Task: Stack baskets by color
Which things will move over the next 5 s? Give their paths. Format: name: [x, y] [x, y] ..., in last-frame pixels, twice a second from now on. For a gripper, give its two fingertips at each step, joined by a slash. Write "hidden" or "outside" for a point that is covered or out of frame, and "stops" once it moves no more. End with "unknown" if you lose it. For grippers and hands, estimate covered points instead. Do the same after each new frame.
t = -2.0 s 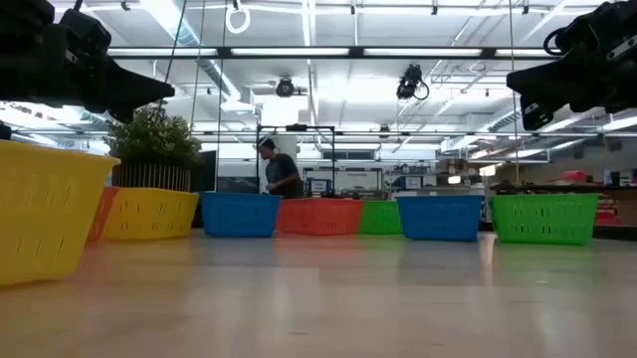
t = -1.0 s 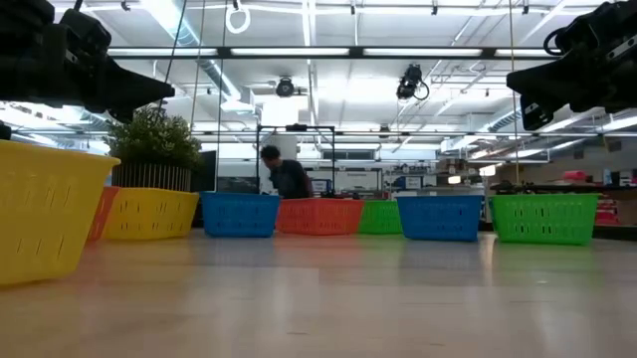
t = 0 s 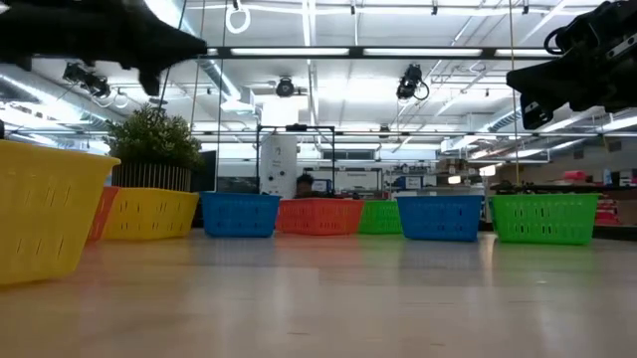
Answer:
blue plastic basket: [240, 215] [240, 215] [240, 214] [242, 212] [243, 210] [266, 192] [297, 194] [311, 203] [316, 215] stops
robot's left gripper: [213, 53]/[212, 50] [281, 127]/[282, 126] [241, 182]/[241, 186] [250, 195]/[247, 199] [242, 212]/[242, 212] [277, 149]/[277, 149] [304, 200]/[304, 200] [301, 157]/[302, 151] [242, 101]/[246, 100] [264, 112]/[272, 104] [258, 106]/[264, 96]
robot's right gripper: [507, 77]/[506, 77] [507, 77]/[506, 77] [507, 77]/[506, 77] [507, 77]/[506, 77] [506, 75]/[505, 76] [506, 72]/[505, 73] [506, 71]/[505, 72] [506, 71]/[505, 72] [506, 71]/[505, 72] [506, 70]/[505, 70] outside

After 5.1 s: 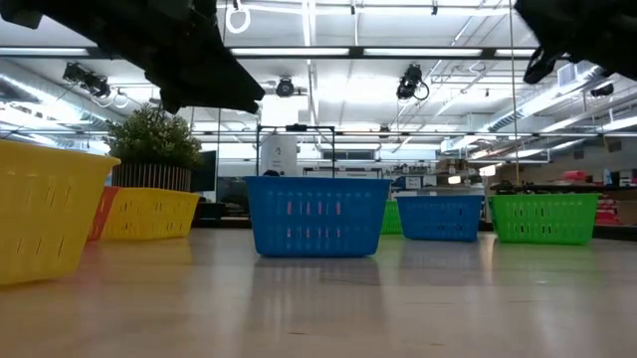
blue plastic basket: [440, 218] [440, 218] [440, 218] [444, 214] [462, 199] [473, 203] [477, 218] [477, 211] [483, 189] [487, 207] [490, 218]
robot's left gripper: [257, 105]/[263, 95] [252, 101]/[257, 90] [251, 103]/[256, 92] [251, 103]/[256, 92] [251, 104]/[256, 93] [251, 104]/[256, 93] [251, 104]/[256, 92] [250, 103]/[254, 91] stops
robot's right gripper: [514, 3]/[514, 4] [455, 100]/[455, 100] [429, 180]/[431, 182] [427, 215]/[427, 215] [474, 185]/[473, 185] [480, 180]/[475, 182] [492, 186]/[482, 190] [483, 188]/[478, 189] [477, 224]/[476, 224] [487, 206]/[481, 207] [488, 175]/[465, 188]

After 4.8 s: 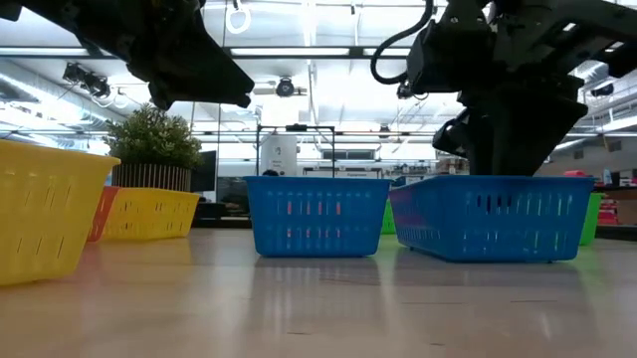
blue plastic basket: [490, 218] [490, 218] [487, 218] [446, 190] [358, 119] [337, 139] [331, 187] [327, 208] stops
robot's left gripper: [248, 99]/[253, 87] [248, 99]/[253, 87] [248, 101]/[252, 89] [246, 99]/[249, 87] [215, 61]/[216, 45] [205, 57]/[206, 43] [205, 59]/[207, 45] [204, 63]/[205, 49] [204, 63]/[205, 50] [204, 63]/[206, 50] [210, 68]/[213, 55]
robot's right gripper: [500, 203]/[483, 209] [505, 137]/[470, 155] [524, 216]/[493, 216] [503, 189]/[501, 189] [361, 62]/[360, 63] [336, 126]/[335, 127] [329, 162]/[328, 164] [317, 119]/[314, 132] [414, 121]/[406, 123] [513, 182]/[512, 182] [539, 221]/[538, 218]

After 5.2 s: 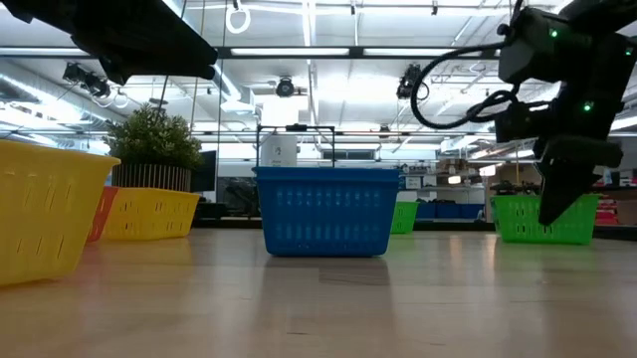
green plastic basket: [545, 219] [517, 213] [489, 208] [494, 215] stops
green plastic basket: [384, 217] [384, 217] [384, 217] [384, 217] [384, 217] [384, 217] [384, 217] [399, 199] [447, 148] [477, 140] [484, 172]
robot's left gripper: [212, 70]/[216, 57] [213, 70]/[216, 57] [213, 70]/[217, 57] [213, 70]/[216, 57] [213, 70]/[216, 57] [212, 71]/[216, 59] [217, 77]/[221, 65] [220, 81]/[225, 70] stops
robot's right gripper: [543, 224]/[542, 222] [517, 208]/[516, 208] [504, 212]/[503, 213] [513, 215]/[500, 216] [438, 122]/[429, 131] [383, 144]/[380, 144] [383, 204]/[378, 200] [398, 209]/[397, 208] [442, 125]/[441, 125] [510, 127]/[509, 127] [519, 160]/[512, 160]

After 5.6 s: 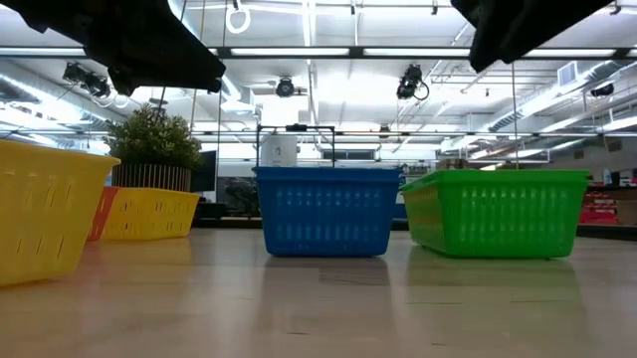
orange plastic basket: [50, 215] [50, 215] [50, 215] [50, 215] [50, 215] [57, 186] [119, 92] [162, 81] [171, 146] [177, 193] [179, 215]
robot's left gripper: [219, 83]/[224, 71] [222, 83]/[227, 70] [239, 92]/[246, 79] [85, 108]/[97, 97] [50, 185]/[93, 180] [51, 217]/[59, 217] outside [114, 114]/[113, 114] [129, 185]/[128, 185] [146, 193]/[143, 194] [152, 192]/[142, 195]
robot's right gripper: [504, 63]/[474, 72] outside/[424, 8] [462, 6]/[446, 28] [468, 50]/[452, 65] [462, 47]/[445, 60] [462, 44]/[445, 58] stops

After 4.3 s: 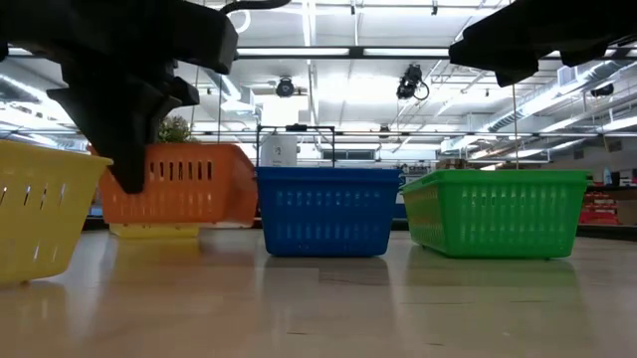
orange plastic basket: [176, 185] [178, 206] [179, 215] stops
orange plastic basket: hidden hidden hidden hidden hidden hidden hidden hidden [293, 124] [219, 64] [165, 97]
robot's left gripper: [141, 193]/[140, 194] [149, 193]/[145, 194] [129, 178]/[103, 176] [224, 88]/[230, 85] [339, 134]/[348, 130] [330, 184]/[346, 184] [328, 209]/[340, 211] [332, 206]/[333, 207] [292, 127]/[292, 128] [182, 26]/[181, 25] [137, 79]/[136, 78]
robot's right gripper: [462, 41]/[445, 56] [462, 41]/[445, 56] [462, 41]/[445, 56] [514, 45]/[494, 58] [567, 133]/[547, 139] [556, 131]/[543, 137] outside/[575, 4] outside outside outside outside

